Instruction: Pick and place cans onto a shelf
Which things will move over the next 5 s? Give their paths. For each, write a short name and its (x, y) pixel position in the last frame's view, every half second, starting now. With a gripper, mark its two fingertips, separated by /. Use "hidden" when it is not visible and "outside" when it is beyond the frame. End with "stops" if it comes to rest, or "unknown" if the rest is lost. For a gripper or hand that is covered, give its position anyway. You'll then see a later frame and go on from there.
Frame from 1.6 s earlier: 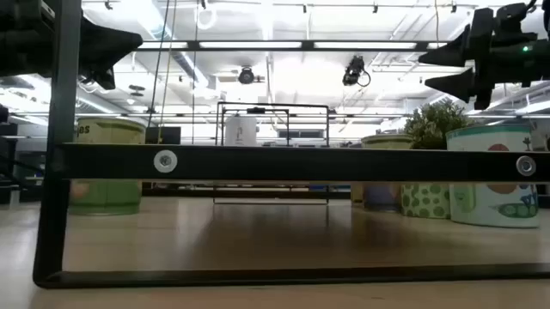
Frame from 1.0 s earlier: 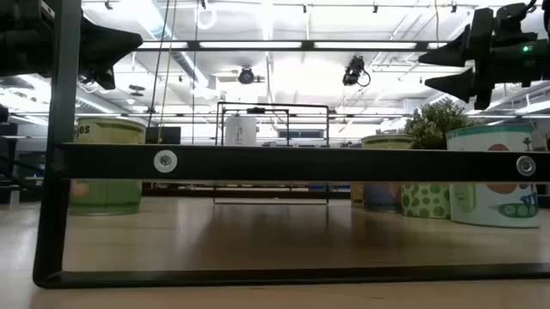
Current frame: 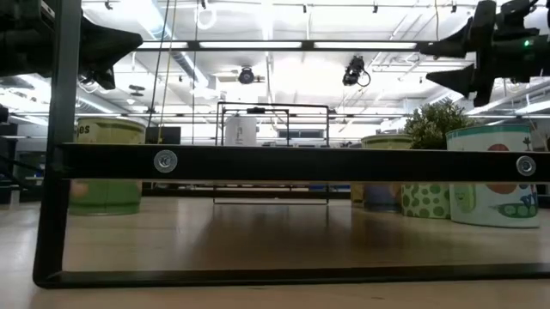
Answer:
yellow and blue carrots can: (370, 175) (370, 175) (370, 175) (370, 175) (370, 175) (370, 175) (370, 175) (371, 175) (374, 175) (377, 175) (366, 142)
robot's left gripper: (141, 40)/(140, 38) (140, 32)/(138, 30) (139, 29)/(138, 26) (135, 12)/(133, 10) (138, 19)/(137, 17) stops
robot's right gripper: (419, 52)/(425, 76) (428, 27)/(427, 58) (428, 18)/(424, 51) (425, 10)/(417, 41) (387, 64)/(394, 81) (363, 87)/(374, 98) (349, 120)/(365, 124) (343, 141)/(360, 141) (355, 159)/(372, 156) (366, 161)/(379, 159) (353, 124)/(367, 126)

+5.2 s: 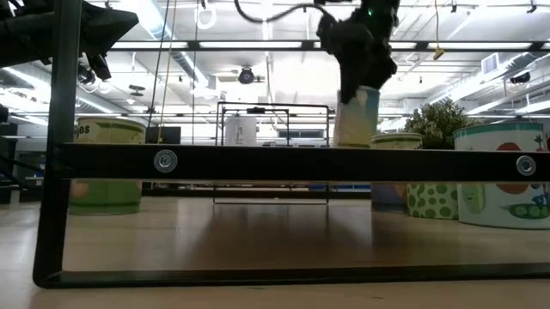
yellow and blue carrots can: (357, 121) (326, 110) (321, 124) (316, 139) (316, 139) (316, 139) (316, 139) (316, 139) (316, 139) (321, 139) (322, 139)
robot's right gripper: (343, 102)/(358, 109) (316, 92)/(331, 105) (304, 122)/(322, 125) (289, 116)/(310, 121) (308, 83)/(299, 89) (311, 91)/(292, 93) (298, 107)/(278, 108) (316, 120)/(293, 120) (322, 123)/(301, 124) (319, 128)/(307, 128) (315, 129)/(310, 130)

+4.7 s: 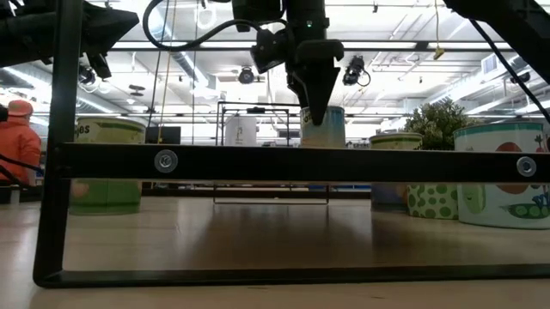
yellow and blue carrots can: (323, 139) (321, 139) (318, 139) (318, 139) (318, 139) (316, 140) (313, 141) stops
robot's left gripper: (138, 18)/(137, 16) (138, 18)/(137, 16) (138, 18)/(137, 16) (138, 18)/(137, 16) (139, 19)/(138, 17) (138, 19)/(138, 17) (138, 19)/(138, 17) (140, 24)/(139, 22) (144, 35)/(143, 33) stops
robot's right gripper: (316, 128)/(310, 129) (309, 132)/(305, 133) (304, 127)/(298, 125) (298, 91)/(293, 83) (329, 108)/(320, 84) (333, 121)/(328, 97) (320, 125)/(317, 102) (325, 101)/(323, 88) (369, 103)/(375, 114) (372, 145)/(388, 146) (393, 152)/(409, 150)

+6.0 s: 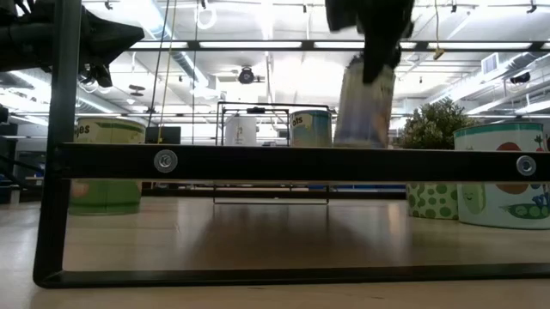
yellow and purple potatoes can: (364, 106) (314, 87) (257, 87) (263, 124) (259, 133) (258, 136) (258, 139) stops
robot's right gripper: (367, 83)/(368, 98) (318, 5)/(312, 45) (266, 59)/(256, 74) (275, 117)/(255, 120) (274, 123)/(257, 115) (261, 113)/(249, 102) (236, 115)/(233, 99) (237, 119)/(234, 102) (236, 85)/(232, 69) (310, 39)/(308, 56) (346, 44)/(340, 47)

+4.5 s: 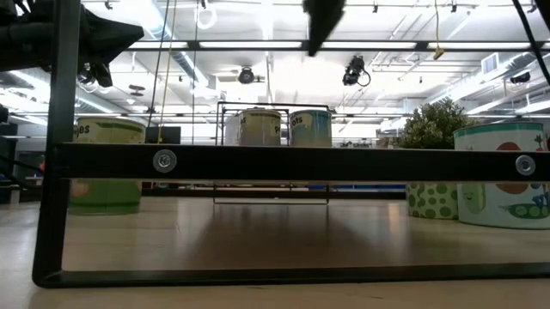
robot's left gripper: (143, 32)/(142, 30) (144, 35)/(143, 33) (140, 27)/(139, 24) (151, 51)/(152, 38) (151, 67)/(155, 53) (121, 49)/(118, 14) (24, 36)/outside outside outside (1, 131)/outside (0, 134)/outside
robot's right gripper: (317, 40)/(314, 56) (348, 46)/(342, 49) (363, 66)/(359, 73) (340, 75)/(335, 77) (331, 57)/(316, 64) (339, 60)/(327, 64) (344, 59)/(331, 64) (346, 52)/(331, 60) stops

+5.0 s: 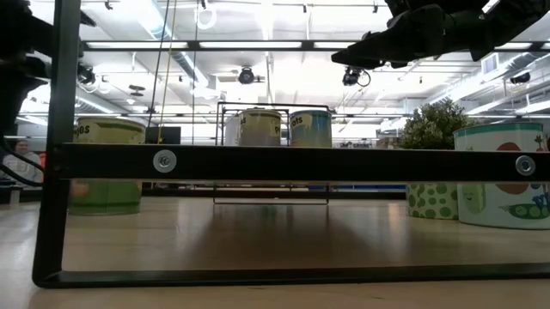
yellow and green can: (107, 166) (107, 166) (107, 166) (111, 165) (115, 165) (118, 165) (118, 165) (120, 165) (127, 165) stops
yellow and purple can: hidden hidden hidden hidden hidden (106, 171) hidden hidden (111, 170) (124, 158) (159, 115)
robot's left gripper: (0, 134)/outside (30, 141)/outside (72, 147)/(37, 157) (97, 152)/(67, 157) (101, 152)/(74, 156) (108, 149)/(84, 156) (109, 149)/(84, 157) (106, 157)/(85, 155) (127, 156)/(108, 157) (135, 146)/(124, 146) (169, 106)/(165, 98)

